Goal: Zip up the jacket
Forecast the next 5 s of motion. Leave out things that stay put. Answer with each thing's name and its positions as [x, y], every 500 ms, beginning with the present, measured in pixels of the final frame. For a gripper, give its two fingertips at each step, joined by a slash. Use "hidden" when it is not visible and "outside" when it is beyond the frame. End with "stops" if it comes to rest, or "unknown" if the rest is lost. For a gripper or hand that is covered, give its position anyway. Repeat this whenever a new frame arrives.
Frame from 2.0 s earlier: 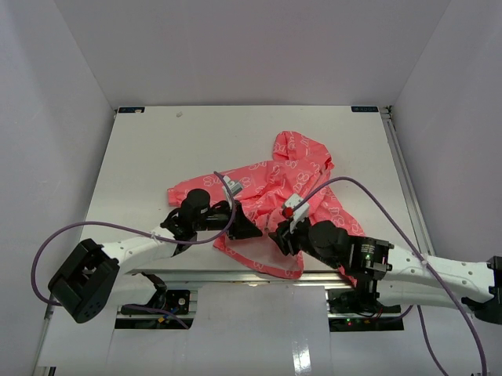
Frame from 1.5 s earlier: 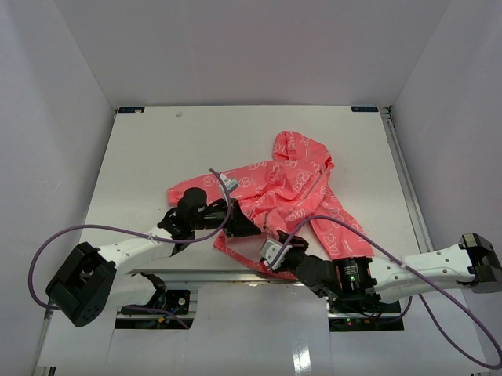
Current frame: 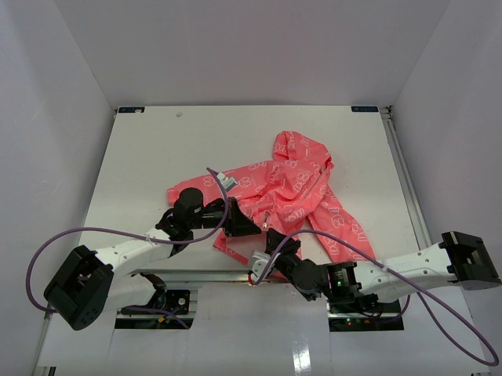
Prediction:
robot's right gripper: [267, 230]/[268, 229] [267, 232]/[269, 229] [266, 230]/[268, 227] [266, 230]/[268, 225] [266, 225]/[267, 223] [266, 224]/[272, 215] [271, 207]/[277, 204] [265, 229]/[268, 227] [269, 223]/[273, 220] stops

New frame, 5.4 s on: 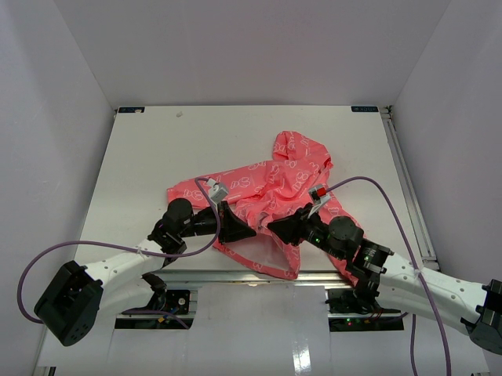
robot's right gripper: [268, 224]/[272, 221] [268, 224]/[272, 222] [266, 225]/[269, 223] [265, 226]/[268, 224] [265, 225]/[266, 225] [268, 219]/[268, 219] [265, 217]/[265, 217] [264, 212]/[264, 212] [260, 204]/[260, 204] [265, 192]/[265, 192] [284, 162]/[284, 162]

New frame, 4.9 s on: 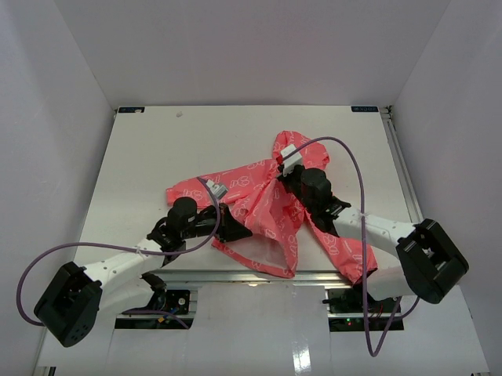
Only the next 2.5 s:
pink patterned hooded jacket: [279, 206] [277, 195] [275, 182] [276, 170] [279, 166] [279, 165]
robot's left gripper: [252, 233]/[252, 233] [244, 232]/[244, 232] [232, 216]/[232, 216] [238, 238]/[243, 241] [243, 205]/[253, 211] [235, 192]/[252, 203]
robot's right gripper: [281, 166]/[281, 166] [302, 131]/[302, 131] [290, 104]/[290, 104] [290, 96]/[298, 92] [292, 105]/[314, 99] [301, 183]/[324, 180]

